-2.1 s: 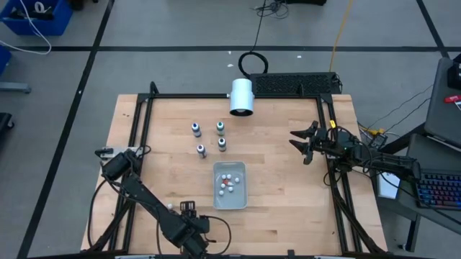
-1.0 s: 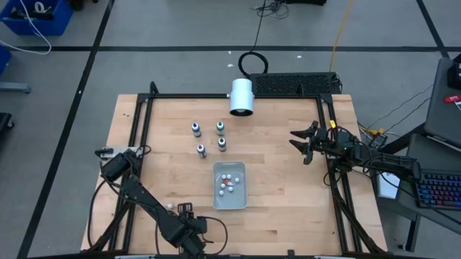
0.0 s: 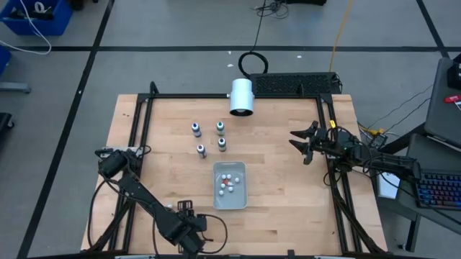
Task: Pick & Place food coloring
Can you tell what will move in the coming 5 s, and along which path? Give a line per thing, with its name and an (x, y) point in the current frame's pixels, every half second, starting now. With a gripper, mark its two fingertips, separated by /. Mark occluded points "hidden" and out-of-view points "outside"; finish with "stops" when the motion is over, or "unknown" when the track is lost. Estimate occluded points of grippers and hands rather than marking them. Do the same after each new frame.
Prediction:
robot's left gripper: (192, 219)/(192, 231) (192, 219)/(192, 232) (191, 220)/(191, 232) (192, 225)/(192, 228) (200, 216)/(200, 219) (216, 170)/(215, 173) (222, 161)/(222, 164) (222, 165)/(221, 168) (220, 170)/(220, 172) stops

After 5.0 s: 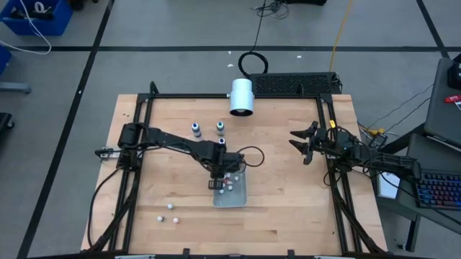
robot's left gripper: (222, 170)/(221, 173) (222, 168)/(222, 175) (224, 166)/(223, 175) (198, 176)/(200, 185) (175, 199)/(181, 205) (167, 208)/(174, 211) stops

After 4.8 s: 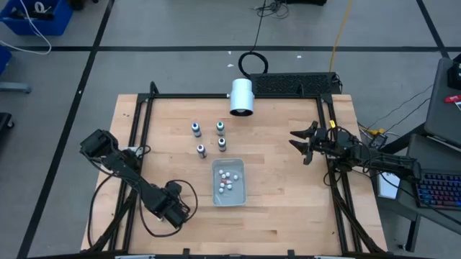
robot's left gripper: (166, 204)/(173, 209) (168, 205)/(175, 210) (168, 205)/(174, 209) (170, 206)/(172, 207) (195, 181)/(197, 183) (219, 166)/(220, 168) (216, 170)/(217, 173) (217, 171)/(218, 174) (217, 174)/(219, 177) stops

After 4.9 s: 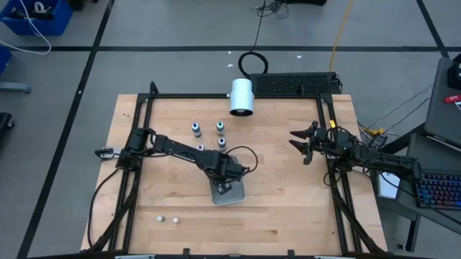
robot's left gripper: (215, 173)/(218, 178) (215, 173)/(218, 179) (216, 173)/(220, 179) (215, 172)/(218, 179) (195, 200)/(198, 208) (183, 225)/(185, 233) (173, 217)/(179, 221) stops

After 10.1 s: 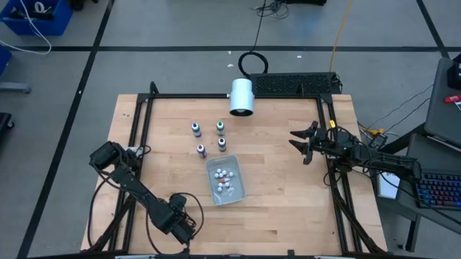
robot's left gripper: (169, 217)/(176, 220) (171, 218)/(174, 219) (187, 194)/(189, 196) (210, 162)/(211, 165) (212, 167)/(213, 169) (211, 169)/(213, 172) (212, 170)/(213, 173) (211, 173)/(212, 175) (210, 171)/(214, 178) (210, 171)/(216, 180) (205, 169)/(210, 178)

